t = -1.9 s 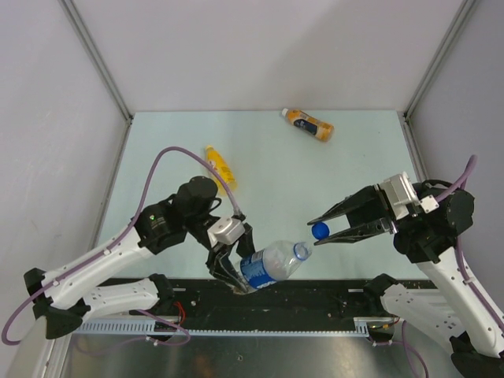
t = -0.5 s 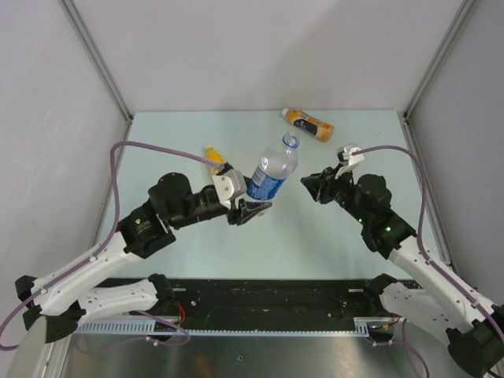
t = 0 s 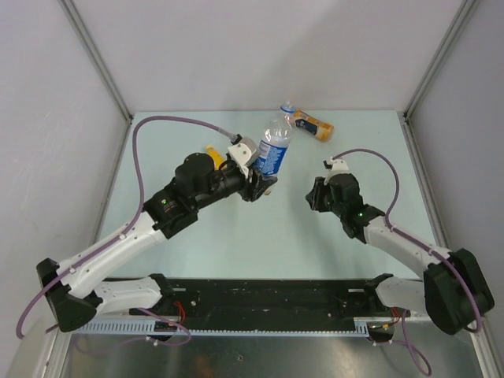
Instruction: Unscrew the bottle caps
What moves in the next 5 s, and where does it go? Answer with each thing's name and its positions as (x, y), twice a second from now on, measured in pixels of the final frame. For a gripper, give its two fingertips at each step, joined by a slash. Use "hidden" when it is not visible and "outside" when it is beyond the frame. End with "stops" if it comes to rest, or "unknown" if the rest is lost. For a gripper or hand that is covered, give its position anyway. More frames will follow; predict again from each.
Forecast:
clear water bottle with blue label: (275, 148) (280, 156) (280, 159) (282, 163) (294, 174) (302, 185) (304, 189) (307, 192) (314, 196) (330, 193) (337, 197)
robot's left gripper: (267, 165)/(277, 178) (270, 175)/(280, 188) (268, 175)/(277, 188) (272, 179)/(281, 194) (282, 190)/(290, 205) (290, 200)/(295, 216) (290, 202)/(296, 218) (285, 191)/(297, 223) (271, 179)/(289, 208) stops
robot's right gripper: (308, 196)/(315, 196) (303, 199)/(322, 200) (308, 184)/(332, 186) (308, 174)/(328, 169) (309, 168)/(320, 153) (312, 156)/(319, 147) (314, 154)/(318, 149) (312, 157)/(318, 154) (317, 159)/(327, 157) (339, 157)/(350, 157) (345, 167)/(356, 167)

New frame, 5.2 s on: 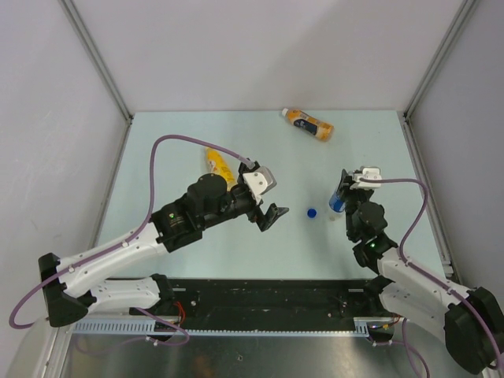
yellow juice bottle with yellow cap: (220, 170) (220, 170) (220, 170) (220, 170) (220, 170) (220, 170) (220, 170) (221, 171) (227, 171) (238, 161) (257, 146)
robot's left gripper: (271, 179)/(288, 208) (271, 179)/(289, 208) (271, 179)/(289, 208) (268, 177)/(288, 204) (273, 184)/(292, 208) (257, 172)/(279, 180) (214, 148)/(239, 146) (205, 171)/(229, 167) (219, 185)/(238, 183) (227, 184)/(243, 186) (243, 154)/(260, 159)
robot's right gripper: (345, 170)/(356, 170) (340, 170)/(361, 171) (335, 171)/(365, 172) (338, 162)/(369, 162) (337, 174)/(366, 173) (344, 181)/(373, 180) (346, 180)/(375, 179) (344, 180)/(373, 178) (337, 179)/(365, 176) (336, 179)/(363, 174) (317, 160)/(340, 156)

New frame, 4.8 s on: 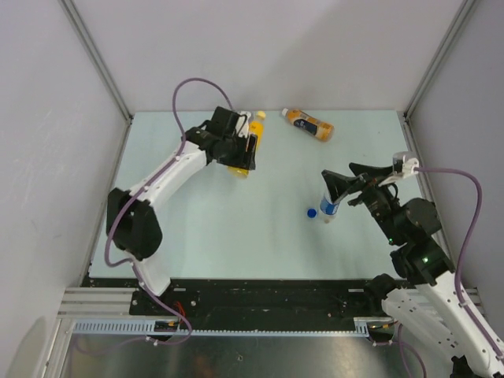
yellow juice bottle with yellow cap: (248, 146) (270, 148) (278, 164) (281, 175) (279, 184) (285, 187) (289, 187) (288, 184) (278, 172) (262, 155) (258, 152)
robot's left gripper: (237, 164)/(254, 167) (255, 168)/(270, 178) (263, 178)/(274, 192) (267, 184)/(277, 200) (262, 178)/(275, 204) (271, 185)/(279, 212) (277, 193)/(281, 215) (278, 194)/(281, 212) (264, 180)/(274, 196) (241, 167)/(257, 180) (231, 169)/(248, 181)
robot's right gripper: (323, 170)/(348, 163) (310, 143)/(329, 144) (294, 140)/(304, 143) (296, 140)/(298, 140) (294, 147)/(297, 145) (297, 154)/(300, 150) (308, 154)/(310, 149) (309, 153)/(312, 148) (318, 155)/(329, 143) (305, 140)/(318, 140) (290, 134)/(304, 136)

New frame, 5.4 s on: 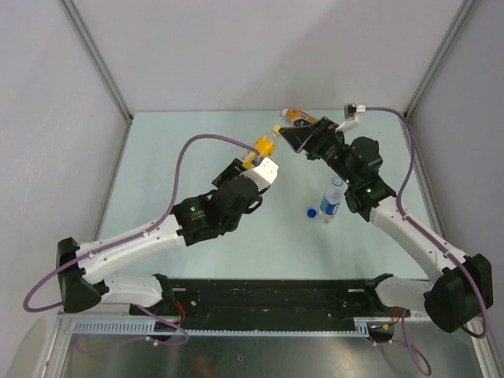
yellow juice bottle with yellow cap: (259, 154) (260, 158) (262, 158) (264, 158) (265, 159) (268, 166) (274, 177) (282, 202) (283, 216) (283, 216) (278, 205)
robot's left gripper: (231, 170)/(248, 182) (234, 172)/(250, 185) (235, 172)/(251, 185) (236, 173)/(252, 186) (238, 173)/(253, 186) (243, 176)/(258, 191) (252, 185)/(266, 204) (276, 214)/(282, 235) (276, 228)/(279, 249) (275, 221)/(279, 243) (270, 216)/(277, 237)
robot's right gripper: (281, 129)/(293, 133) (276, 131)/(284, 135) (277, 128)/(284, 133) (280, 129)/(283, 131) (282, 128)/(285, 130) (287, 133)/(289, 133) (291, 141)/(292, 138) (298, 167)/(296, 159) (300, 179)/(296, 171) (305, 181)/(296, 155) (312, 174)/(309, 147)

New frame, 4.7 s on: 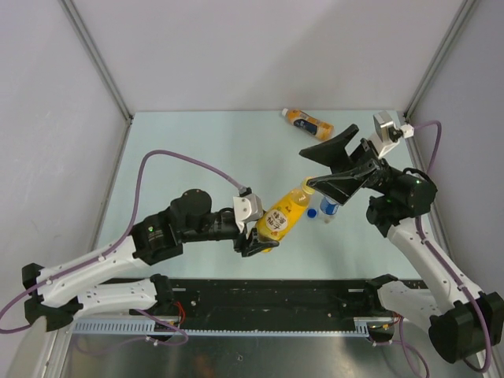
yellow juice bottle with yellow cap: (283, 216) (274, 197) (264, 179) (258, 175) (259, 180) (257, 180) (257, 180) (258, 182) (262, 196) (268, 213) (272, 227)
robot's left gripper: (275, 220)/(279, 242) (264, 206)/(274, 226) (248, 191)/(264, 205) (237, 190)/(256, 201) (236, 193)/(253, 203) (236, 192)/(253, 202) (235, 192)/(252, 202) (236, 194)/(254, 205) (249, 208)/(262, 225) (267, 227)/(273, 248) (269, 236)/(269, 257)
robot's right gripper: (309, 178)/(302, 150) (317, 164)/(320, 142) (300, 145)/(314, 144) (280, 143)/(295, 143) (272, 142)/(283, 143) (272, 146)/(280, 146) (271, 146)/(278, 146) (267, 146)/(273, 145) (277, 160)/(280, 155) (288, 181)/(288, 172) (294, 191)/(292, 180)

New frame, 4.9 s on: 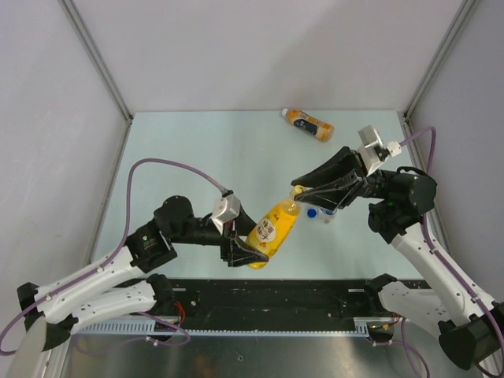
yellow juice bottle with yellow cap: (272, 228) (272, 220) (270, 208) (260, 191) (260, 186) (263, 185) (264, 184) (265, 186) (265, 199) (268, 224) (266, 238)
robot's left gripper: (269, 237)/(269, 258) (269, 227)/(269, 247) (265, 218)/(269, 237) (249, 201)/(263, 215) (242, 203)/(259, 214) (244, 200)/(262, 210) (240, 199)/(258, 209) (244, 199)/(262, 211) (250, 208)/(264, 225) (263, 230)/(268, 252) (261, 240)/(262, 264)
robot's right gripper: (294, 192)/(291, 181) (304, 184)/(303, 156) (311, 173)/(316, 147) (301, 157)/(312, 146) (278, 155)/(295, 150) (272, 152)/(287, 151) (279, 151)/(285, 150) (279, 152)/(285, 150) (281, 161)/(285, 156) (288, 189)/(287, 179) (295, 209)/(293, 197)

